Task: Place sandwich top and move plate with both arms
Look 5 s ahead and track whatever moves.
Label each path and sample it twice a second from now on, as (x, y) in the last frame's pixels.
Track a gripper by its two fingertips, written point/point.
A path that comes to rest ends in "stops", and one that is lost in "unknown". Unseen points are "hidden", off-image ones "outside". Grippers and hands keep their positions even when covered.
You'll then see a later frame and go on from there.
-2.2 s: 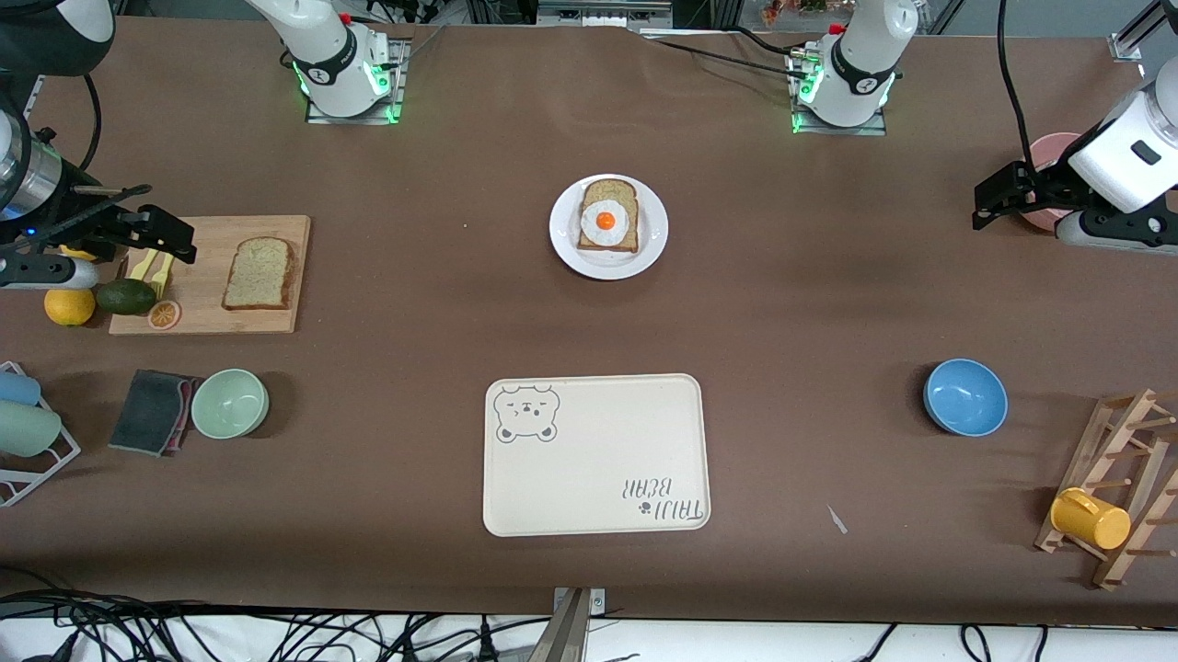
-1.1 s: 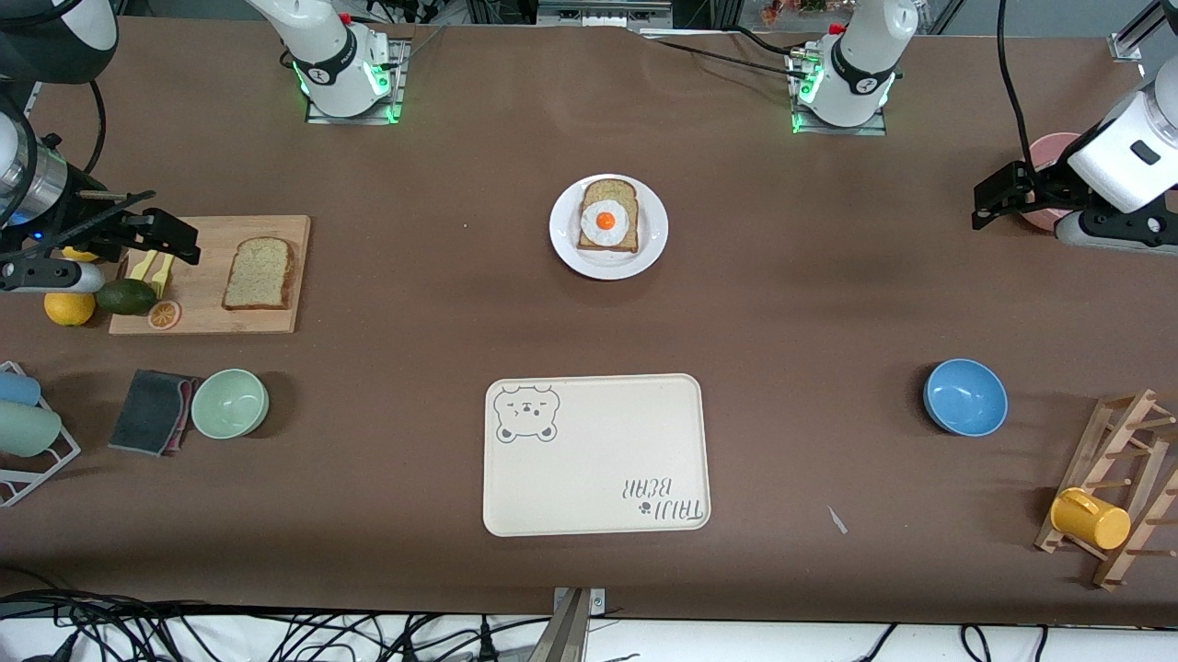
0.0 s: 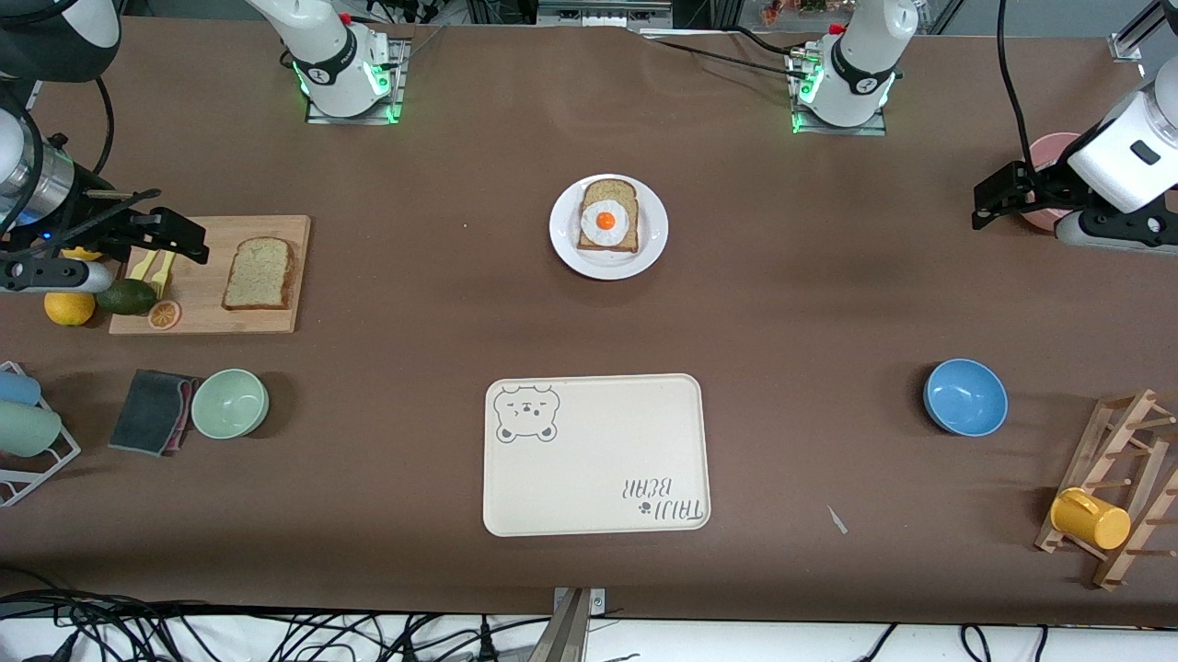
robot's right gripper: (132, 255)/(203, 257) (135, 259)/(205, 260) (187, 300)/(252, 302) (240, 302)/(293, 305) (248, 297)/(299, 301) (246, 299)/(297, 304) (250, 300)/(298, 304) (245, 299)/(293, 303) (254, 287)/(299, 292) (263, 277)/(302, 282) (273, 273)/(299, 276)

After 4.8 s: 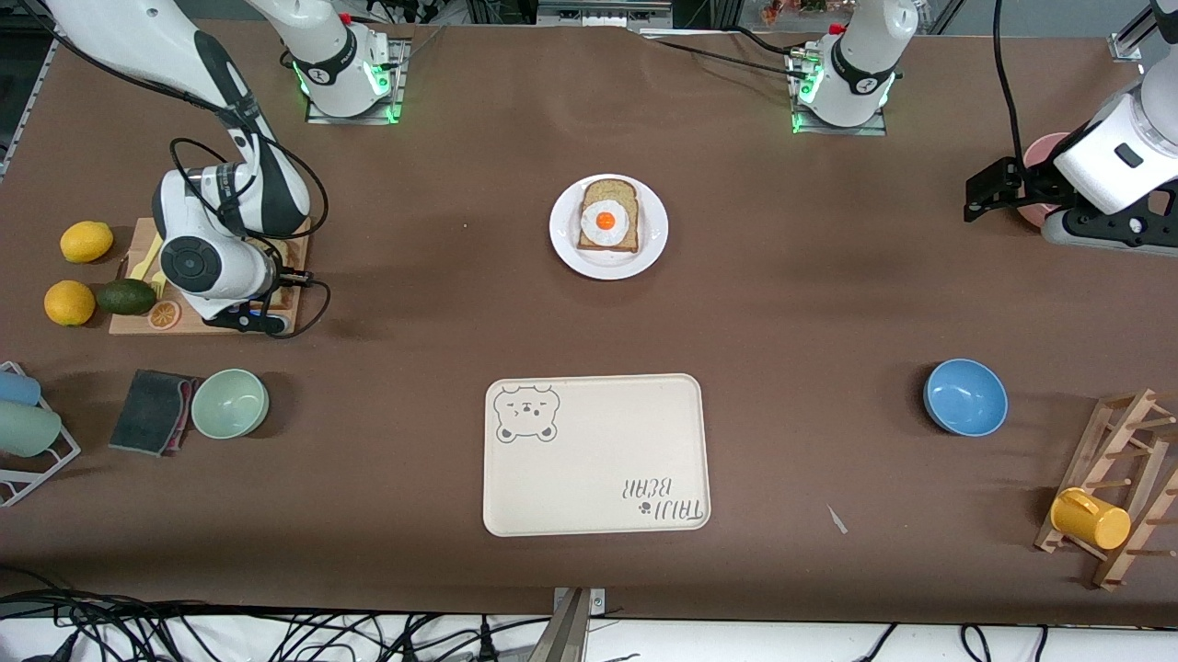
plain bread slice: (260, 274) (260, 274) (260, 274) hidden hidden (469, 221) (551, 210) (599, 207) (602, 214) (607, 219) (613, 218)
robot's right gripper: (268, 275)/(301, 279) (275, 273)/(294, 275) (281, 272)/(287, 273) (282, 256)/(286, 257) (326, 246)/(330, 246) (490, 201)/(493, 202) (602, 173)/(605, 173) (621, 185)/(624, 185) (619, 204)/(622, 205) (625, 201)/(628, 201) (613, 207)/(636, 208)

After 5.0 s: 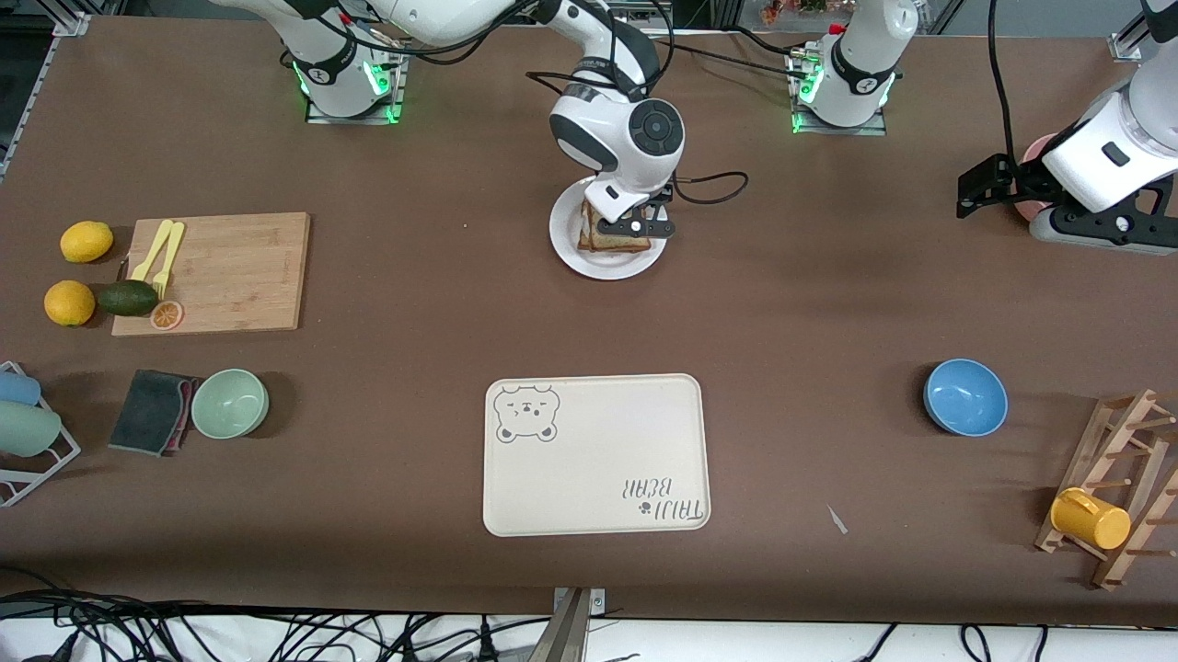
robot's left gripper: (961, 210)/(1034, 220) (948, 203)/(1019, 214) (876, 213)/(932, 228) (784, 244)/(826, 256) (700, 258)/(737, 266) (683, 249)/(708, 258) (677, 244)/(693, 255) (665, 236)/(677, 246) (656, 233)/(664, 240) stops
robot's right gripper: (615, 205)/(636, 206) (586, 242)/(623, 246) (500, 285)/(557, 298) (384, 298)/(447, 307) (240, 290)/(308, 289) (140, 252)/(212, 257) (116, 235)/(187, 241) (95, 225)/(166, 233) (118, 234)/(187, 239) (130, 245)/(199, 250) (118, 248)/(189, 253)

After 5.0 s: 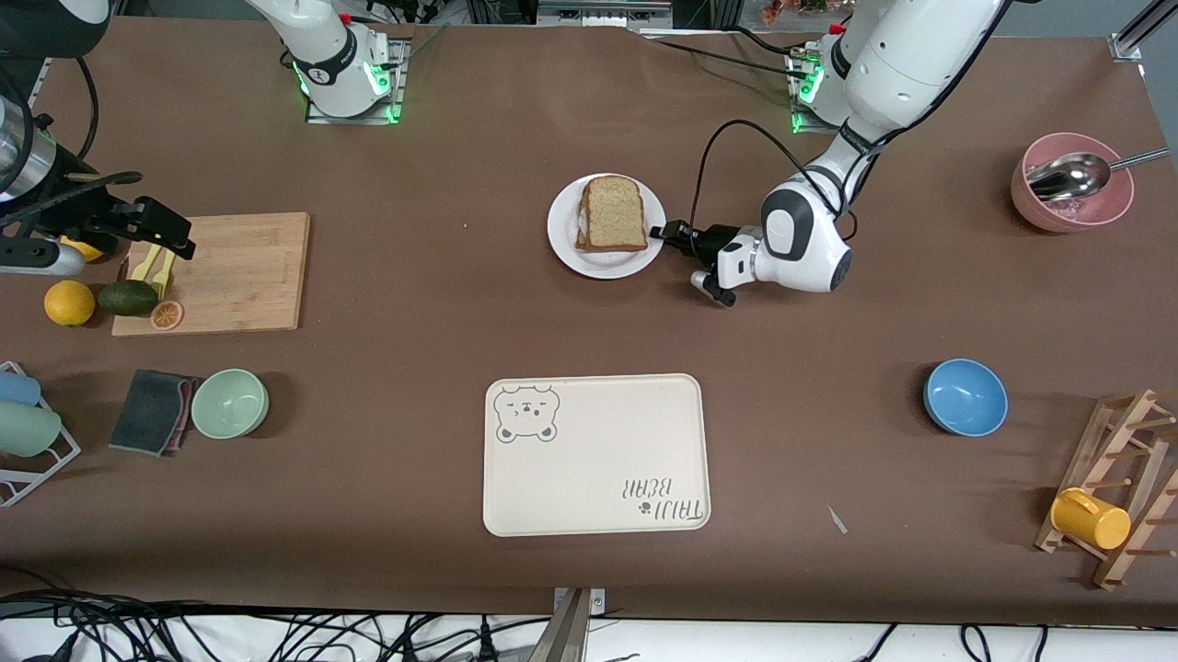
plain bread slice: (613, 213) (612, 213) (613, 223) (624, 242) (619, 278) (608, 327) (611, 370) (614, 413) (617, 440) stops
white round plate: (606, 226) (604, 226) (606, 236) (614, 257) (609, 294) (599, 342) (603, 383) (608, 425) (612, 451) stops
bread slice with fried egg: (606, 217) (604, 217) (606, 227) (614, 246) (609, 283) (599, 331) (603, 374) (607, 416) (610, 443) stops
robot's left gripper: (650, 231)/(656, 236) (644, 231)/(646, 231) (646, 235)/(647, 236) (660, 257)/(661, 258) (657, 294)/(658, 295) (650, 336)/(651, 337) (677, 391)/(679, 391) (670, 424)/(671, 424) (655, 431)/(656, 431) (655, 430)/(656, 430) (654, 433)/(666, 431)
robot's right gripper: (118, 248)/(189, 253) (105, 253)/(178, 257) (121, 255)/(195, 258) (131, 254)/(203, 256) (133, 264)/(205, 266) (139, 256)/(210, 260) stops

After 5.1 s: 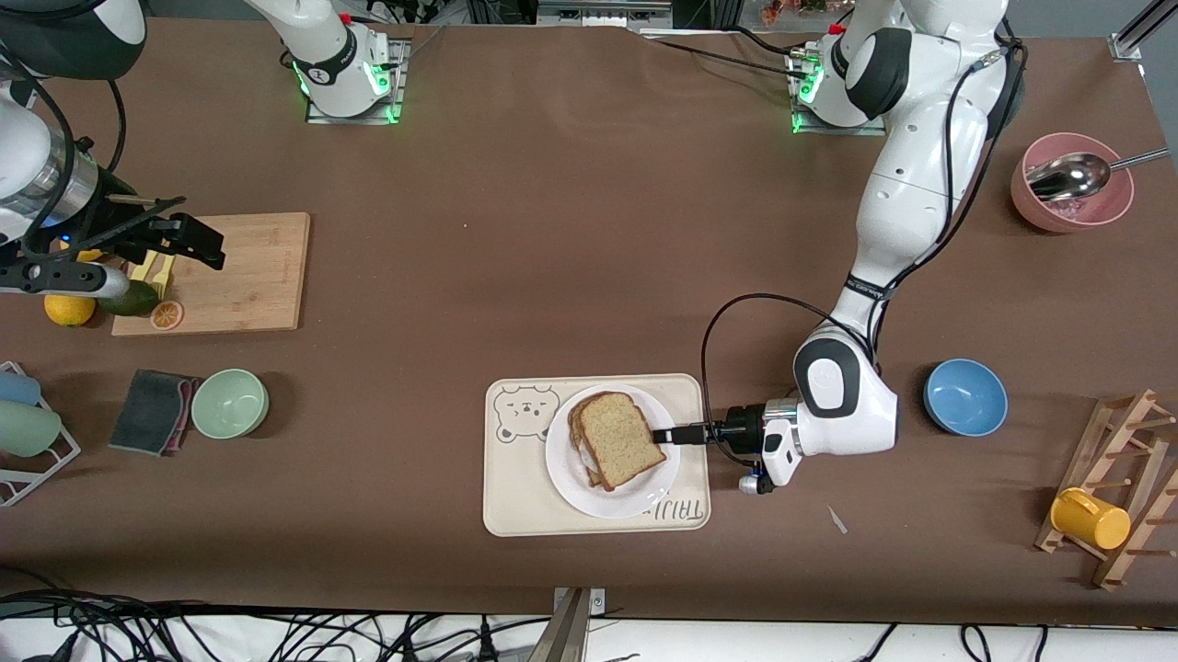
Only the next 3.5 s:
robot's left gripper: (654, 435)/(669, 433) (673, 438)/(690, 439) (698, 424)/(722, 428) (750, 397)/(784, 407) (820, 349)/(866, 364) (906, 283)/(974, 301) (949, 240)/(1024, 251) (986, 228)/(1064, 230)

